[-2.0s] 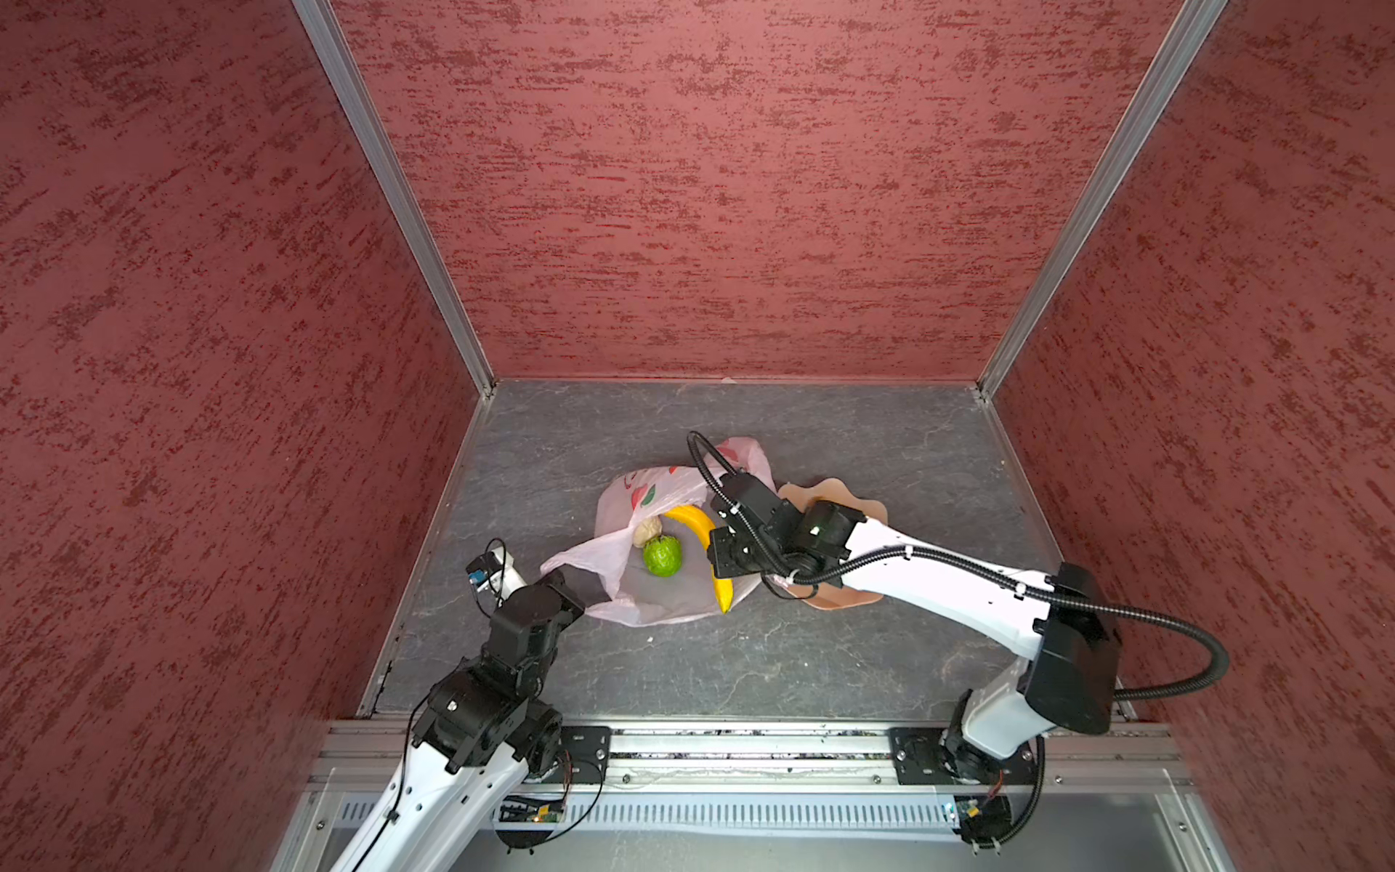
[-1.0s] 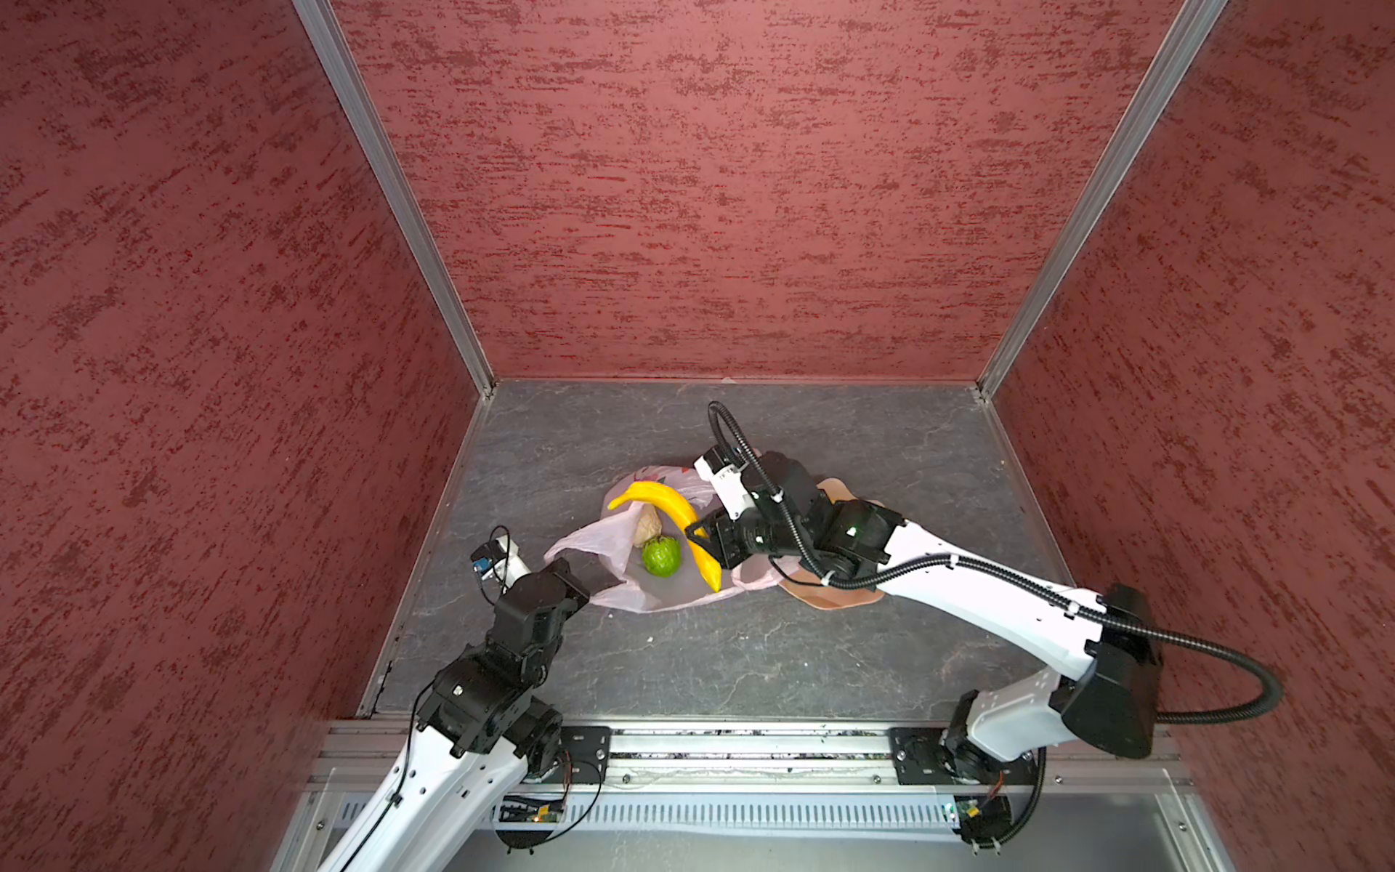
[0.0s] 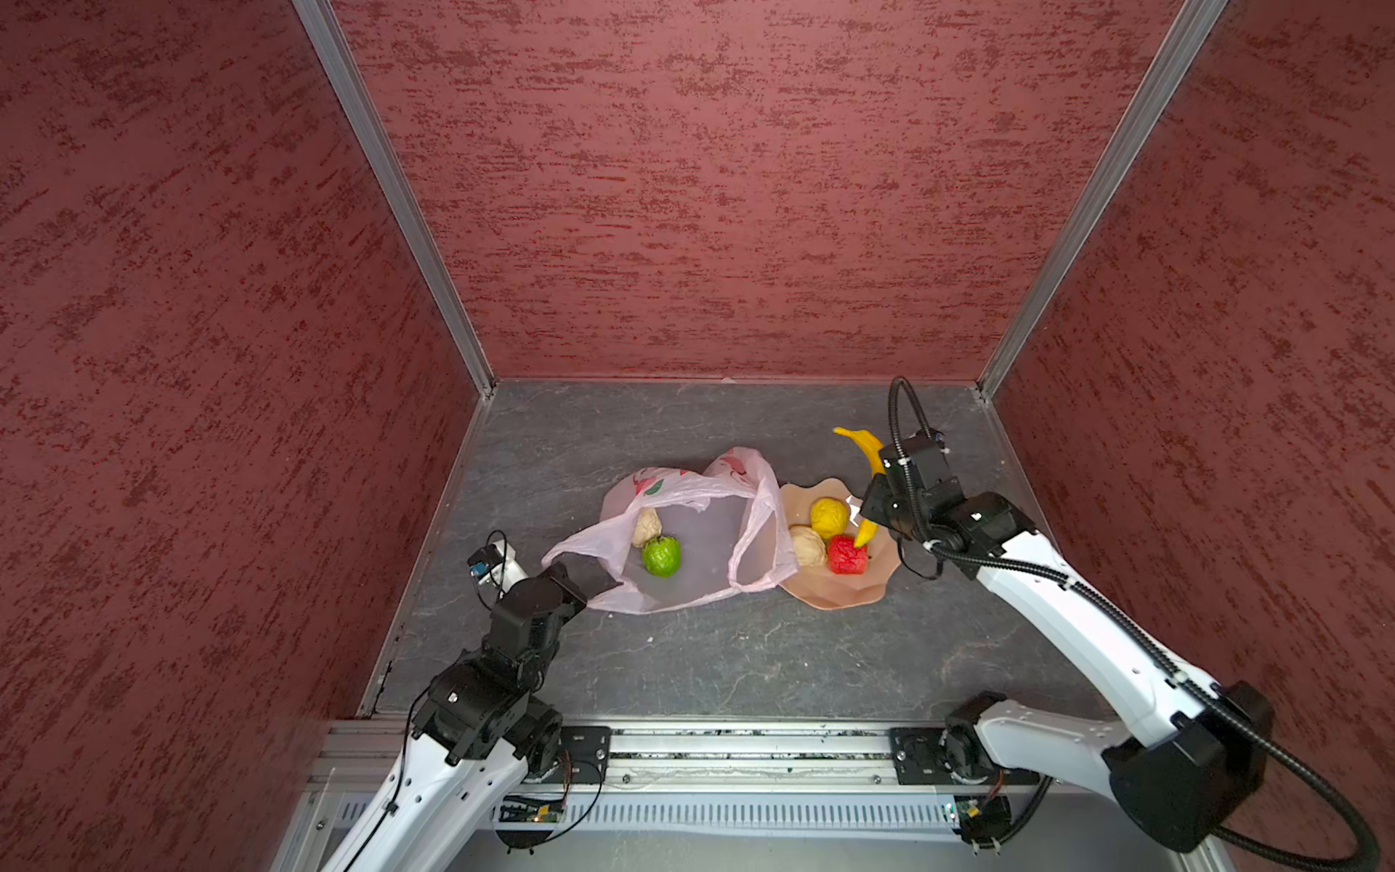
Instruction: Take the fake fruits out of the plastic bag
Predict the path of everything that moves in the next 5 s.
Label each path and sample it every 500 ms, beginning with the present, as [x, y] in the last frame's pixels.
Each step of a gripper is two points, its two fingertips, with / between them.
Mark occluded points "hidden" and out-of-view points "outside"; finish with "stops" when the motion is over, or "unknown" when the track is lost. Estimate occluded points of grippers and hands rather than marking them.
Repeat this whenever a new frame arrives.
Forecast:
yellow banana: [872, 477] [887, 528] [881, 534] [877, 539] stops
robot's right gripper: [873, 492]/[886, 497] [888, 539]/[900, 545] [883, 542]/[894, 549] [879, 549]/[890, 556] [873, 550]/[887, 560] [869, 549]/[886, 560] [868, 543]/[893, 559] [872, 487]/[895, 498] [744, 470]/[767, 467] [651, 525]/[673, 513] [652, 546]/[672, 537]

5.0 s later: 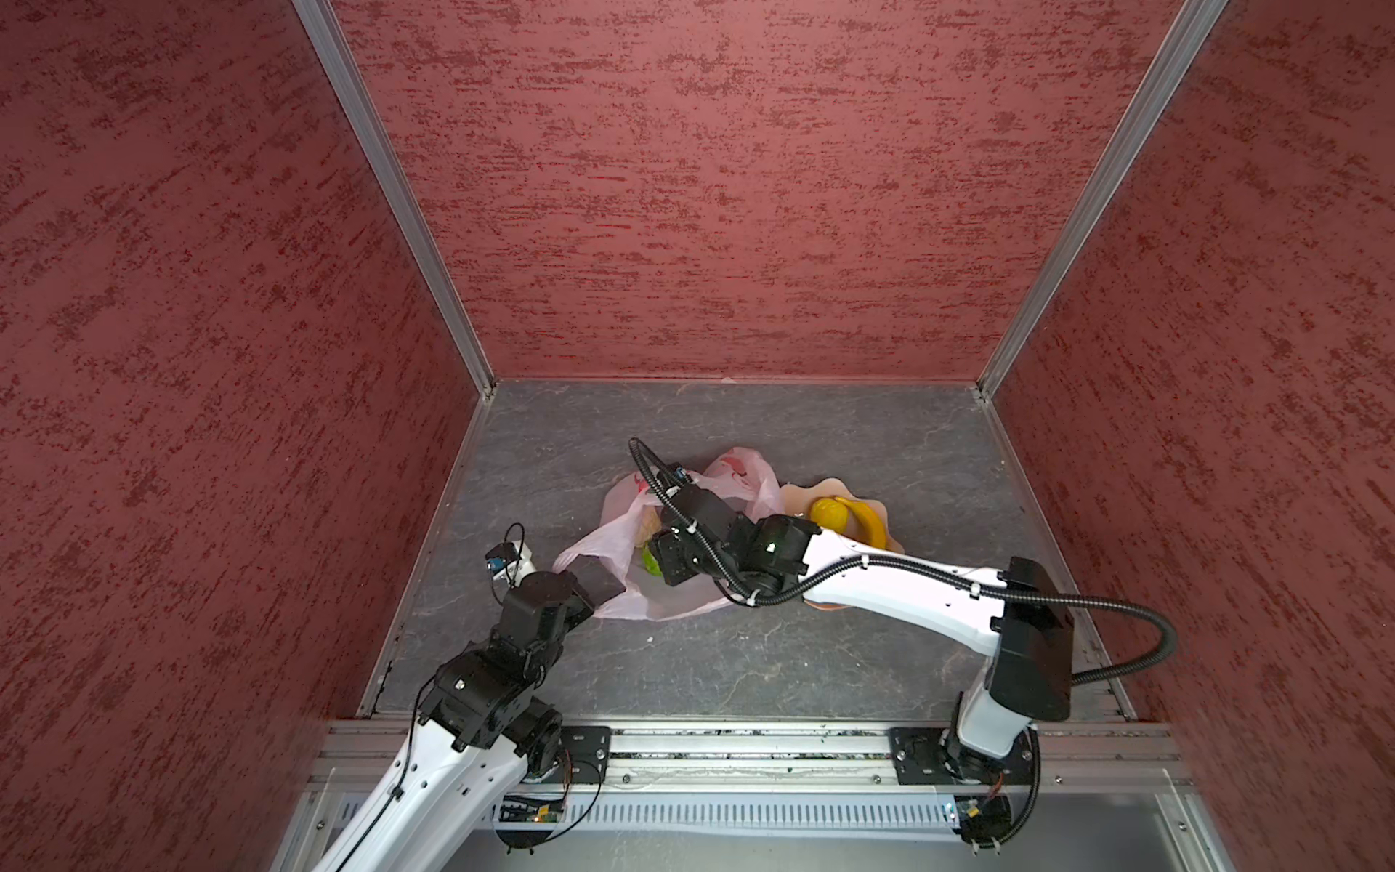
robot's right gripper: [651, 546]/[671, 536] [669, 555]/[697, 546] [660, 551]/[695, 543] [659, 568]/[686, 556] [655, 583]/[678, 570] [660, 565]/[693, 552] [649, 548]/[687, 537] [640, 543]/[679, 534] [644, 550]/[676, 542] [648, 548]/[679, 541] [643, 540]/[674, 529]

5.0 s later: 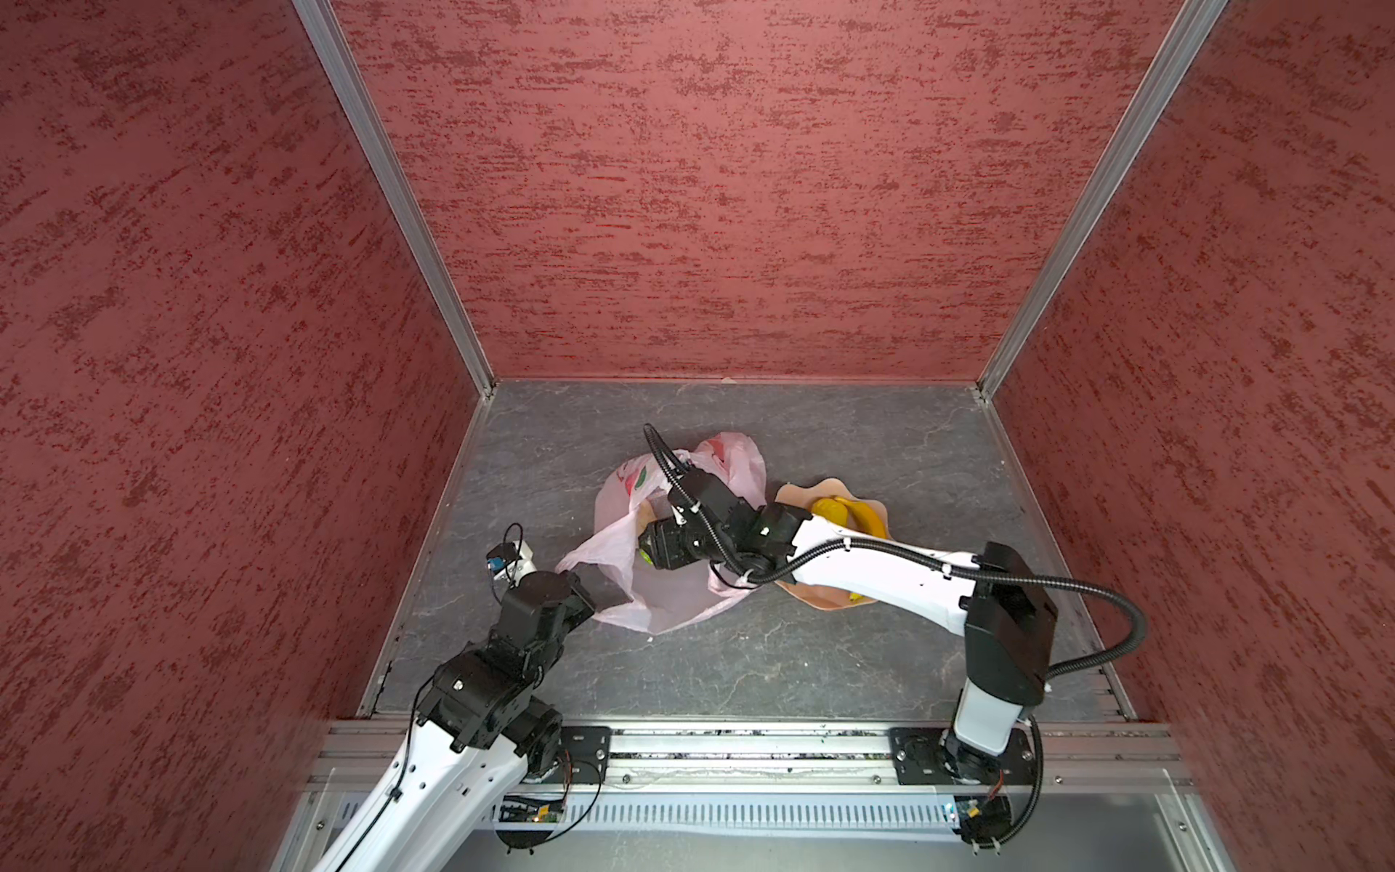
round green fruit: [658, 547] [663, 549] [670, 563] [667, 555] [645, 514] hidden hidden hidden hidden hidden [798, 512]
robot's right gripper: [642, 540]/[673, 529] [645, 546]/[675, 534] [653, 564]/[682, 548] [654, 559]/[682, 540] [630, 512]/[659, 494] [706, 440]/[739, 431] [818, 461]/[852, 464] [807, 484]/[840, 486] [791, 493]/[822, 493] stops

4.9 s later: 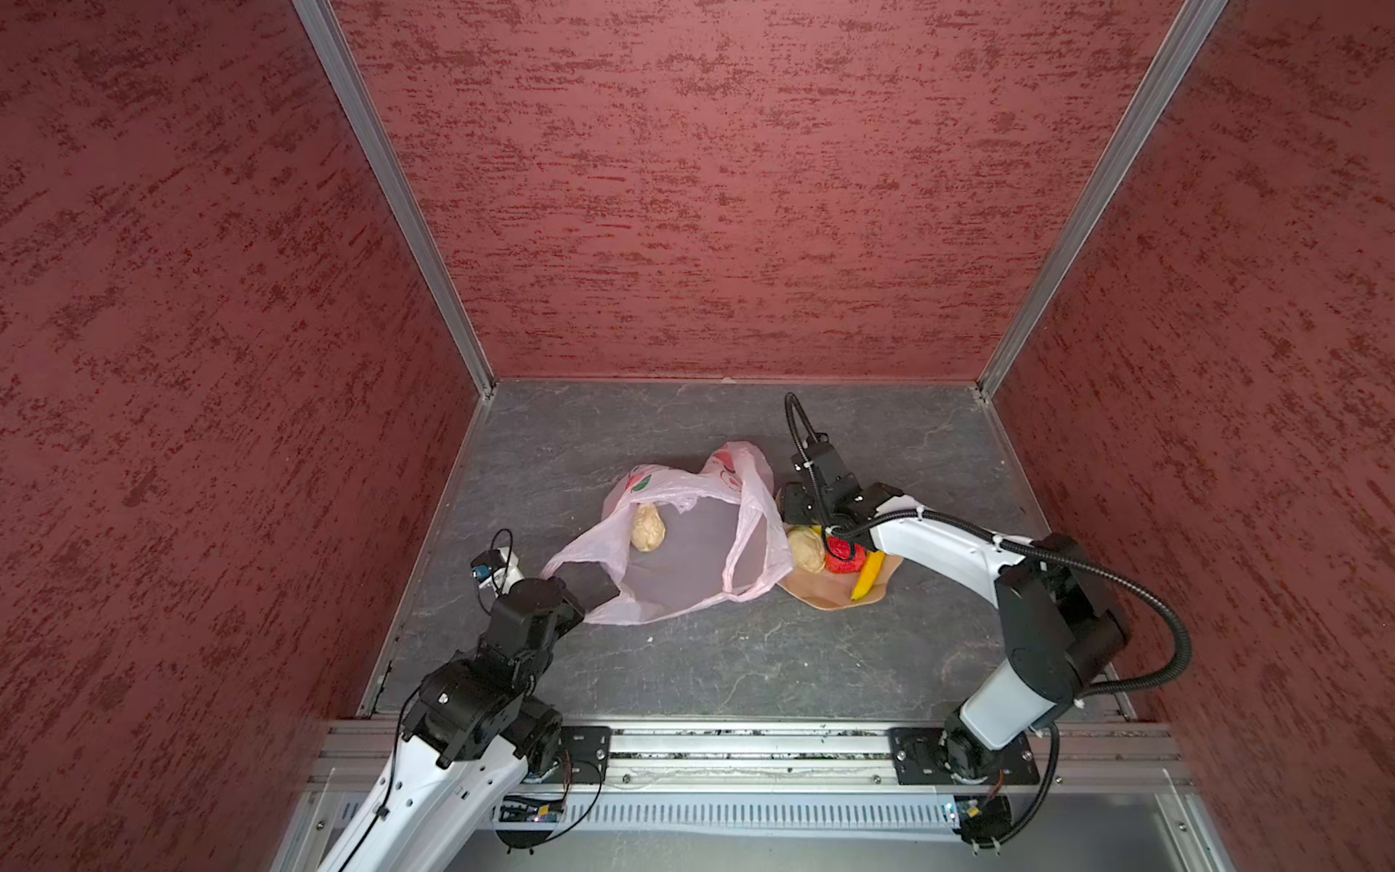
robot's right gripper: [783, 498]/[815, 497] [781, 499]/[816, 498] [780, 499]/[818, 498] [778, 492]/[819, 492] [797, 462]/[835, 463] [731, 478]/[743, 472] [672, 545]/[679, 538] [674, 571]/[679, 565] [654, 559]/[668, 547] [646, 544]/[669, 528] [632, 530]/[667, 518]

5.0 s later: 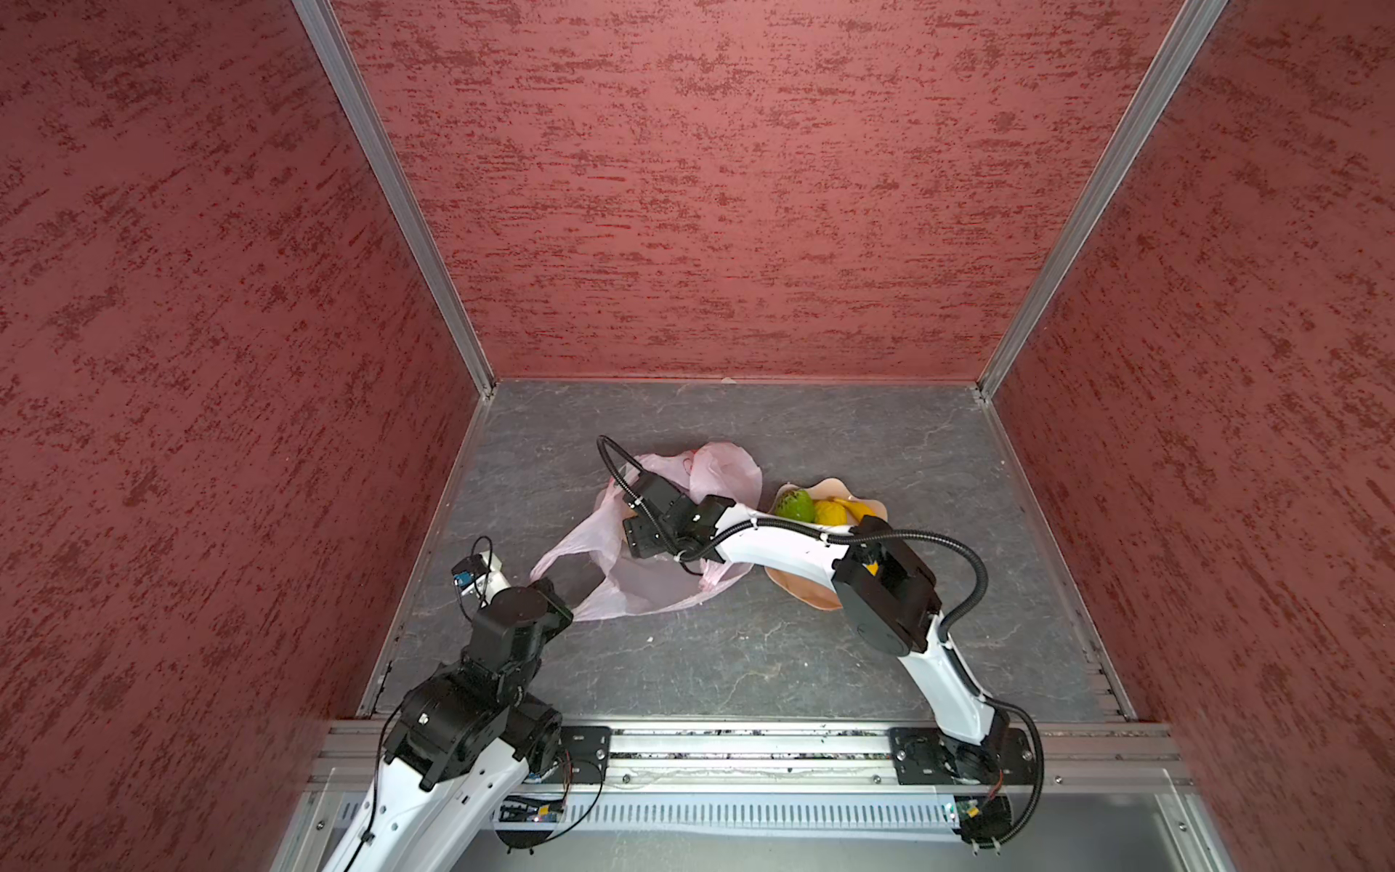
pink plastic bag: [660, 534] [658, 529] [658, 526] [658, 523] [658, 521] [656, 519] [655, 517] [653, 517] [648, 513] stops
robot's left gripper: [546, 584]/[549, 582] [555, 589]/[557, 587] [565, 592]/[567, 590] [567, 593]/[570, 591] stops
robot's right gripper: [632, 530]/[667, 518] [625, 516]/[663, 509] [625, 517]/[664, 512] [620, 510]/[658, 506] [618, 507]/[654, 503] [619, 501]/[648, 498] [623, 500]/[645, 498] [619, 501]/[648, 498] [609, 499]/[643, 495] stops

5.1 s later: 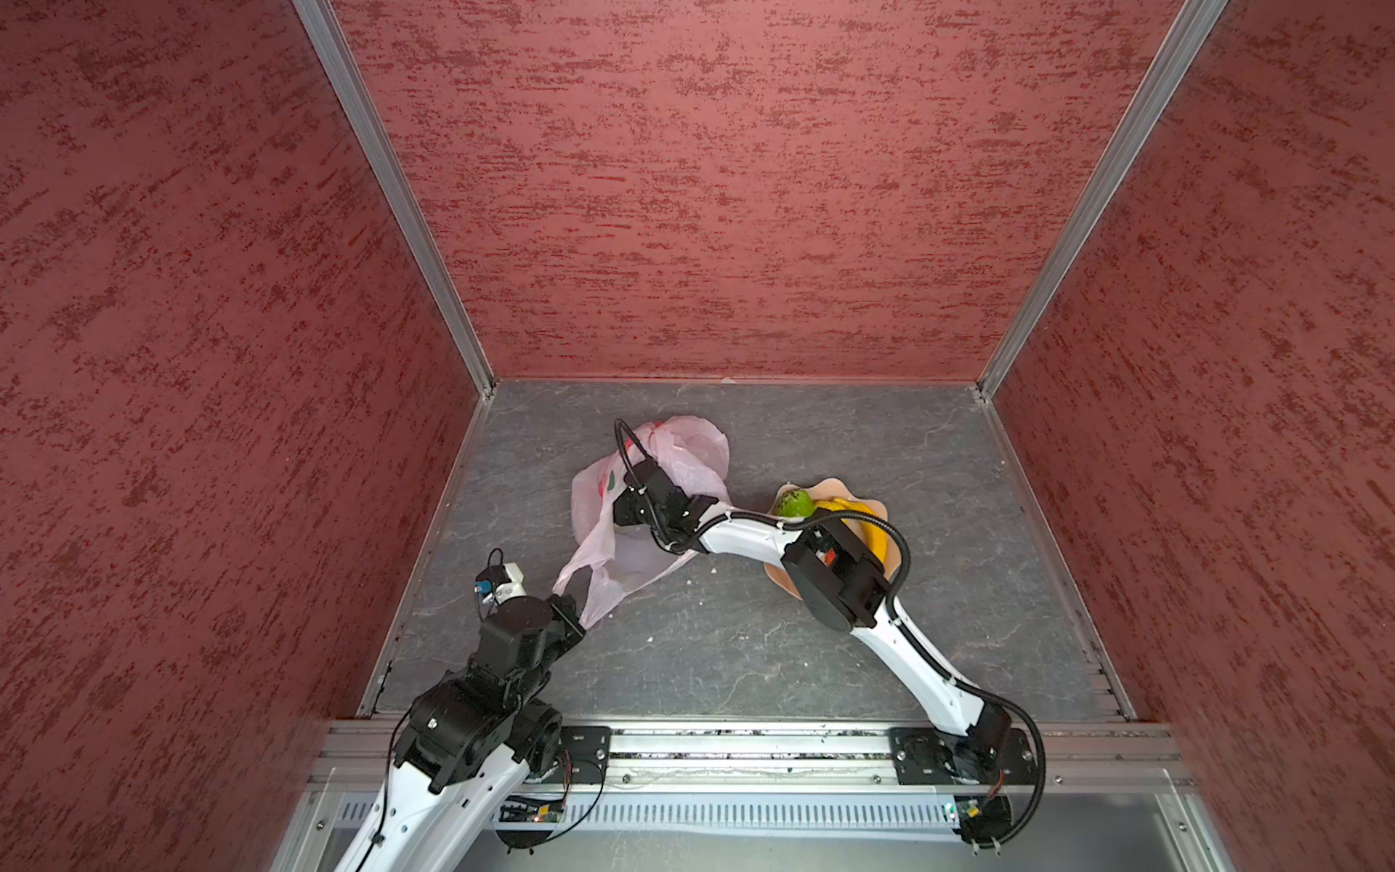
pink plastic bag: [643, 508] [651, 508] [650, 509] [654, 512] [652, 512] [653, 503] [652, 490] [660, 477] [650, 494] stops
robot's left gripper: [571, 602]/[573, 600] [576, 589]/[578, 587] [570, 580]/[572, 578] [552, 561]/[554, 559] [539, 560]/[542, 557] [543, 520]/[546, 518] [524, 479]/[528, 476] [530, 470]/[537, 465] [534, 509]/[558, 489] [525, 539]/[564, 508] [553, 557]/[590, 530]
robot's right gripper: [611, 492]/[638, 489] [620, 501]/[646, 498] [609, 509]/[636, 503] [622, 517]/[651, 509] [634, 523]/[662, 513] [624, 534]/[651, 519] [628, 543]/[654, 528] [625, 533]/[651, 517] [616, 518]/[642, 502] [611, 512]/[638, 498] [608, 496]/[635, 484]

